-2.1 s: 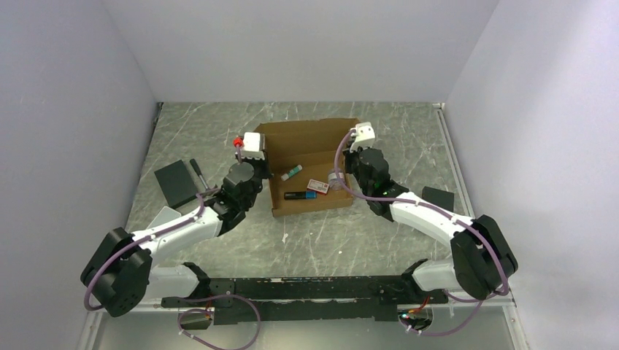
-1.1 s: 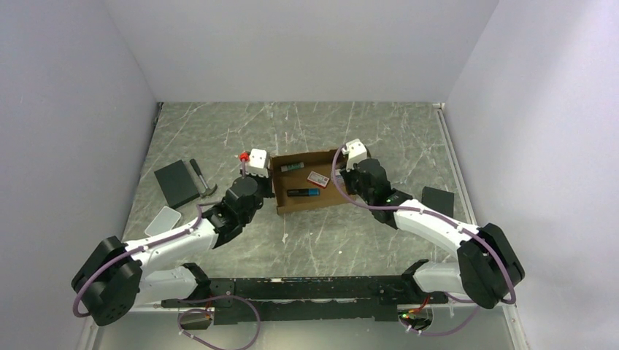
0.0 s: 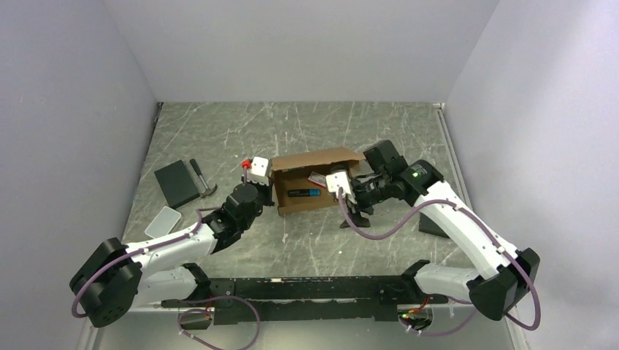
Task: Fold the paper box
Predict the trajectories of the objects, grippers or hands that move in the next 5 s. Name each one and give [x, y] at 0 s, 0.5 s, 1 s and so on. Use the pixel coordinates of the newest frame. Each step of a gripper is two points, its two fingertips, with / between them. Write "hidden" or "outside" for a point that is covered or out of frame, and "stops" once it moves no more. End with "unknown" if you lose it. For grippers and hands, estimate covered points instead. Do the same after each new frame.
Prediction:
robot's left gripper: [273, 179]/[273, 179] [272, 182]/[272, 182] [272, 183]/[273, 184] [262, 193]/[279, 199] [254, 196]/[278, 199] [261, 196]/[281, 188] [267, 202]/[284, 194] [270, 201]/[286, 193] [271, 201]/[287, 193] [270, 205]/[285, 194] [279, 203]/[290, 191]
robot's right gripper: [341, 226]/[335, 201] [324, 180]/[323, 153] [325, 168]/[325, 165] [330, 183]/[330, 182] [331, 199]/[330, 198] [332, 218]/[330, 201] [331, 215]/[330, 199] [353, 173]/[365, 169] [353, 174]/[355, 174] stops

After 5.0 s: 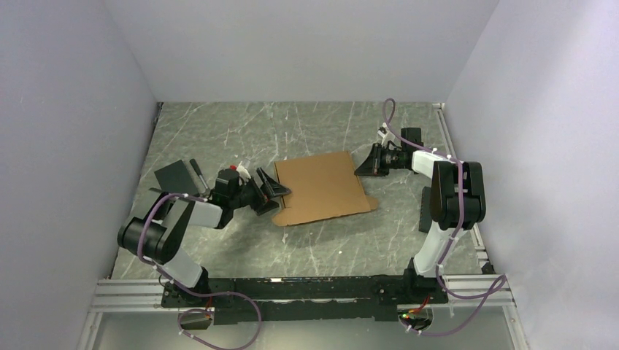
brown cardboard box: [321, 188] [321, 188] [321, 188] [319, 186] [317, 183] [313, 180] [312, 177] [311, 176] [310, 172] [308, 168] [310, 159]
robot's left gripper: [278, 203]/[290, 191] [281, 203]/[290, 190] [284, 200]/[290, 187] [285, 199]/[290, 189] [282, 197]/[288, 185] [279, 193]/[284, 178] [281, 192]/[284, 176] [282, 190]/[285, 174] [280, 190]/[284, 167] [250, 174]/[260, 154] [236, 180]/[252, 170]
robot's right gripper: [356, 173]/[357, 173] [356, 173]/[357, 174] [357, 173]/[358, 174] [358, 172]/[364, 173] [347, 183]/[355, 157] [330, 210]/[325, 179] [323, 206]/[322, 177] [320, 194]/[321, 173] [320, 188]/[322, 171] [318, 181]/[322, 163] [316, 165]/[323, 152]

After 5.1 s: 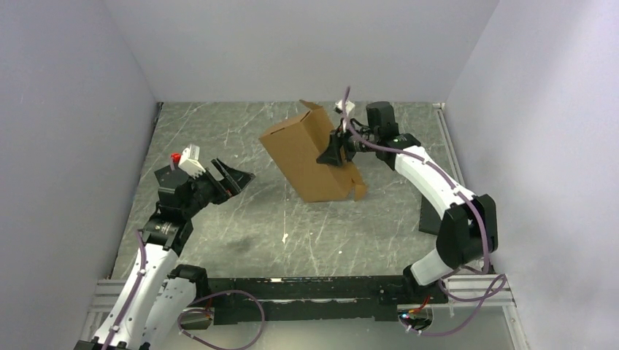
brown cardboard box: [311, 156] [307, 172] [307, 188] [305, 193] [303, 198] [303, 200] [303, 200] [303, 200] [303, 195] [301, 187] [301, 187]
robot's left gripper: [236, 183]/[252, 174] [239, 183]/[256, 176] [245, 197]/[261, 186] [247, 201]/[265, 189] [247, 198]/[266, 188] [253, 203]/[273, 194] [256, 205]/[273, 197] [260, 195]/[275, 187] [270, 175]/[279, 171] [268, 156]/[277, 153] [230, 152]/[250, 146]
robot's right gripper: [316, 160]/[324, 151] [317, 163]/[322, 166] [316, 178]/[321, 184] [313, 187]/[321, 191] [319, 186]/[333, 183] [332, 188]/[340, 170] [343, 195]/[345, 183] [342, 199]/[342, 197] [324, 209]/[324, 208] [322, 205]/[323, 203] [336, 210]/[337, 183]

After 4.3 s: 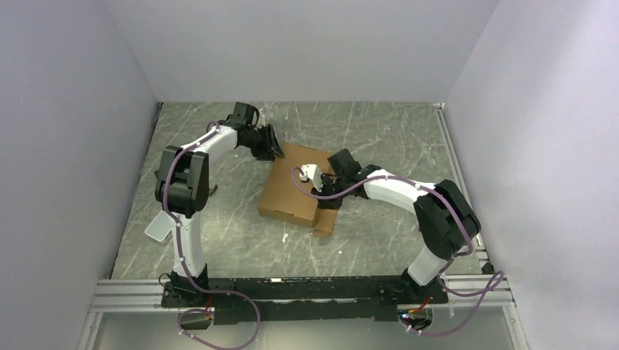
robot's left gripper: [276, 159]/[283, 156] [232, 147]/[252, 141] [233, 178]/[249, 169] [228, 176]/[247, 171] [227, 177]/[245, 173] [227, 177]/[245, 173] [238, 187]/[253, 179] [253, 194]/[267, 186] [258, 193]/[272, 186] [261, 194]/[274, 188] [263, 198]/[275, 193]
robot's right gripper: [320, 207]/[320, 206] [333, 196]/[334, 186] [342, 221]/[342, 192] [339, 242]/[335, 216] [337, 245]/[331, 220] [337, 244]/[331, 221] [323, 243]/[320, 229] [319, 234]/[318, 226] [319, 233]/[319, 229] [320, 230]/[320, 230] [320, 227]/[320, 227]

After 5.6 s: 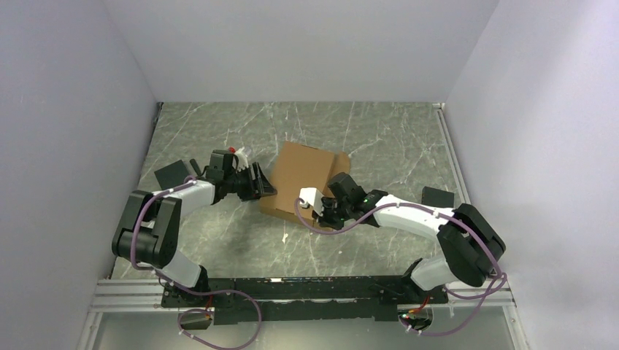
robot's left gripper: [265, 196]/[276, 192] [268, 193]/[280, 190] [271, 193]/[282, 190] [272, 192]/[284, 189] [274, 193]/[286, 190] [263, 183]/[280, 179] [267, 208]/[274, 204] [276, 215]/[278, 213] [273, 208]/[275, 207] [261, 189]/[263, 188] [261, 171]/[264, 170]
robot's right gripper: [320, 224]/[320, 224] [320, 224]/[320, 224] [318, 222]/[318, 221] [318, 224]/[318, 221] [322, 217]/[325, 204] [342, 176]/[354, 164] [337, 148]/[347, 144] [334, 153]/[340, 151] [338, 163]/[343, 161] [341, 186]/[347, 183] [332, 206]/[338, 202]

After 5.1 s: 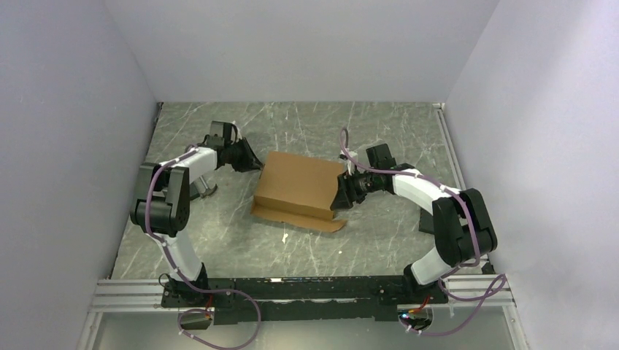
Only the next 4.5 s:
robot's left gripper: [260, 167]/[262, 166] [241, 158]/[249, 155] [277, 193]/[289, 199] [275, 206]/[291, 210] [306, 220]/[324, 237] [305, 219]/[324, 236] [307, 217]/[325, 235] [309, 215]/[327, 235] [320, 217]/[333, 235] [339, 221]/[348, 233]
robot's right gripper: [330, 208]/[337, 203] [337, 202]/[343, 191] [344, 205]/[349, 186] [351, 203]/[356, 185] [352, 202]/[357, 185] [352, 202]/[357, 185] [352, 202]/[357, 185] [352, 202]/[357, 185] [352, 203]/[357, 185] [355, 196]/[363, 181]

